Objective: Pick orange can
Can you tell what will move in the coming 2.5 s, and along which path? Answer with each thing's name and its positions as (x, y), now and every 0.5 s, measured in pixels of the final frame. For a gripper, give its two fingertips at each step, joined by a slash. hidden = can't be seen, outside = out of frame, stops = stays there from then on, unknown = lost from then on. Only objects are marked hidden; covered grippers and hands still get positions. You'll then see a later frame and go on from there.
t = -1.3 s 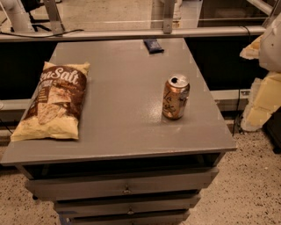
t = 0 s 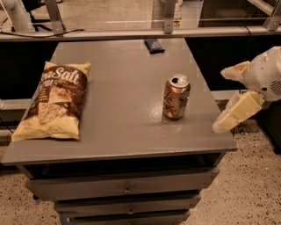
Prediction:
robot gripper: (222, 73)/(216, 129) (207, 75)/(197, 123) (194, 77)/(181, 121) (180, 82)/(168, 119) (169, 92)/(162, 109) (170, 91)/(164, 105)

